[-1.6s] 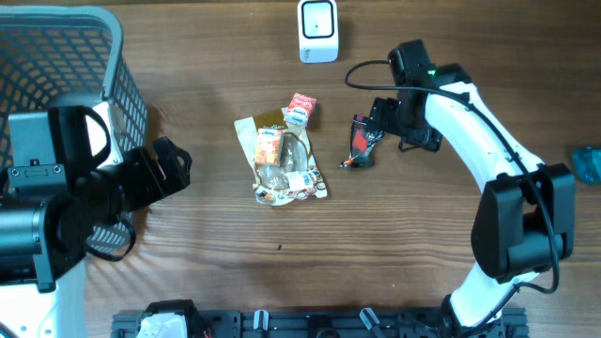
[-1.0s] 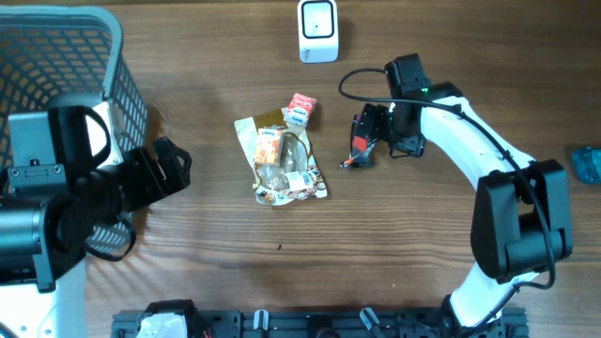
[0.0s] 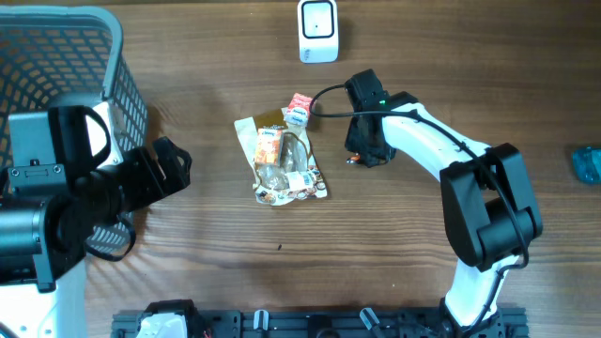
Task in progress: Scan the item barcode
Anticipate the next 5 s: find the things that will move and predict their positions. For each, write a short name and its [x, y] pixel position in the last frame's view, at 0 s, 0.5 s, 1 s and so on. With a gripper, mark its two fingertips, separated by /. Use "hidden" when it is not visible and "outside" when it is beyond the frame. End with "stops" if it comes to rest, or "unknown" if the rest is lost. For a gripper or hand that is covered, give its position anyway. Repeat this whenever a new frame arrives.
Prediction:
black and red packet: [363, 141] [363, 140] [363, 139] [359, 131] [332, 13] [333, 10] [373, 13] [521, 86] [575, 121] stops
robot's right gripper: [360, 144]/[375, 148] [354, 128]/[375, 129] [353, 140]/[374, 140] [354, 133]/[367, 133] [325, 33]/[339, 33] [310, 15]/[323, 16] [370, 14]/[382, 19] [583, 96]/[591, 108] [579, 107]/[591, 129] [528, 38]/[547, 69] [319, 68]/[354, 84]

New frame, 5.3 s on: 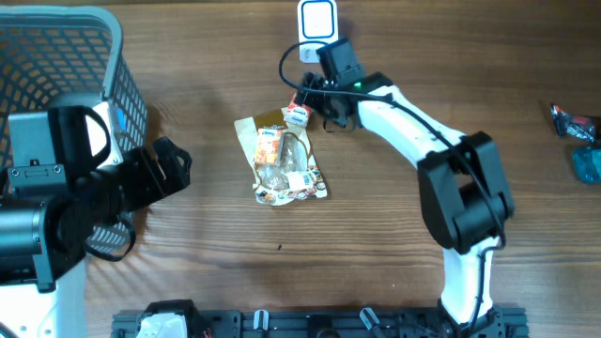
red tissue pack: [300, 110] [306, 112] [313, 115] [313, 119] [313, 122] [313, 123] [312, 129] [313, 136] stops
orange tissue pack: [269, 146] [268, 147] [267, 147] [267, 147] [267, 147] [267, 148] [264, 152] [261, 157] stops
robot's right gripper: [301, 97]/[326, 111] [323, 119]/[333, 124] [328, 101]/[345, 108] [305, 97]/[318, 103] [295, 106]/[317, 110] [311, 108]/[334, 109] [305, 118]/[331, 120] [315, 126]/[339, 130] [319, 132]/[343, 136] [314, 135]/[333, 138] [318, 138]/[319, 138]

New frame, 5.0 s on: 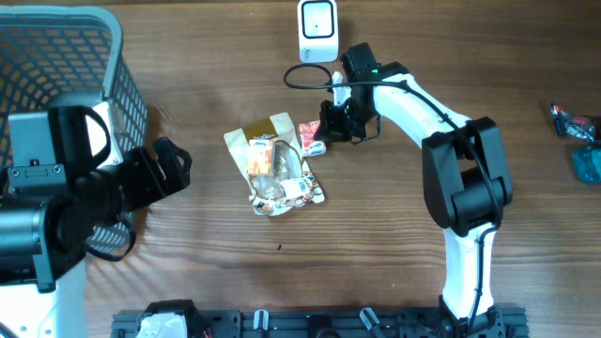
red tissue pack: [312, 138] [336, 102] [345, 66] [337, 60] hidden hidden hidden hidden hidden hidden hidden
robot's right gripper: [318, 138]/[319, 138] [344, 102]/[344, 102] [353, 66]/[352, 66] [345, 64]/[345, 64] [361, 39]/[362, 39] outside [342, 13]/[343, 12] [540, 43]/[541, 43] outside [573, 87]/[597, 119] [392, 58]/[414, 73]

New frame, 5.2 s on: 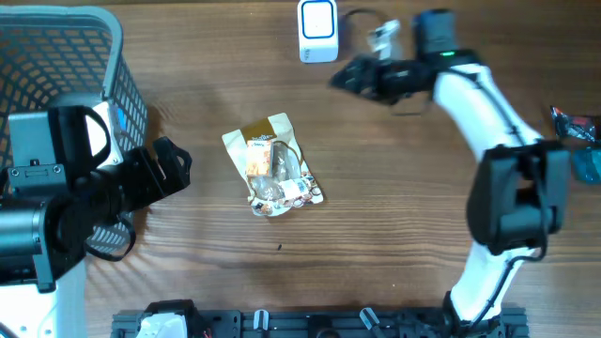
orange tissue pack: [259, 159] [259, 159] [259, 159] [280, 138] [298, 121] [305, 112] [326, 56] hidden hidden hidden [553, 183]
robot's right gripper: [330, 84]/[355, 93] [257, 161]/[284, 159] [254, 159]/[277, 159] [274, 151]/[277, 151] [308, 118]/[308, 118] [309, 118]/[308, 118] [347, 73]/[350, 74] [322, 6]/[325, 4] [350, 19]/[354, 18] [575, 81]/[578, 84] [591, 87]/outside

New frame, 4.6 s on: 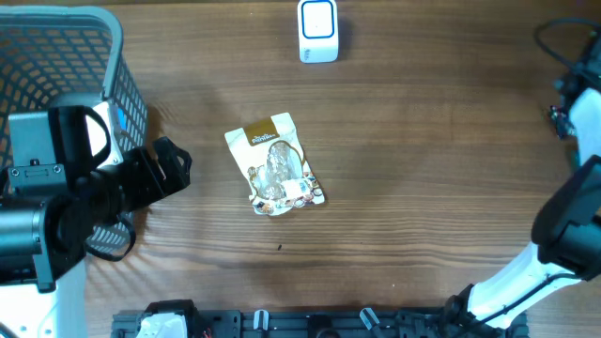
orange tissue pack: hidden [553, 183] [553, 183] [557, 181] [563, 178] [567, 176] stops
beige pouch with clear window: [274, 164] [274, 164] [274, 164] [274, 164] [274, 164] [274, 164] [274, 164] [267, 170] [279, 167] [298, 162] [314, 161]
robot's right gripper: [595, 96]/[598, 100] [589, 87]/outside [514, 115]/[527, 128] [540, 179]/[545, 187] [514, 134]/[524, 147] [332, 118]/[364, 125] [280, 138]/[309, 146] [308, 153]/[309, 153] [274, 145]/[286, 143] [270, 169]/[283, 168] [286, 146]/[325, 121]

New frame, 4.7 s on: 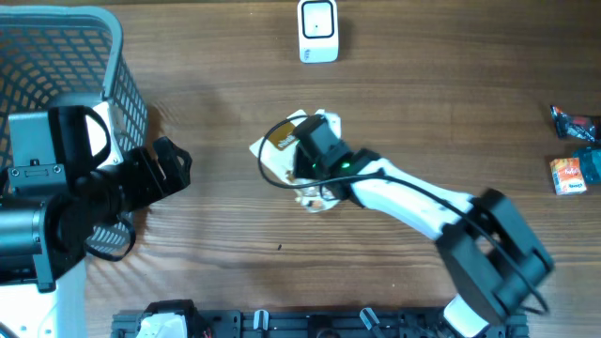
beige pouch with clear window: [305, 161] [321, 161] [336, 162] [351, 162] [348, 161] [344, 160] [340, 158] [343, 134] [367, 101] [375, 92] [385, 80]
robot's right gripper: [299, 154]/[315, 155] [287, 170]/[314, 135] [290, 178]/[307, 140] [329, 137]/[330, 137] [321, 105]/[322, 104] [343, 150]/[384, 146] [344, 151]/[370, 153] [355, 139]/[358, 140] [382, 103]/[384, 103] [344, 138]/[376, 110] [364, 117]/[387, 100]

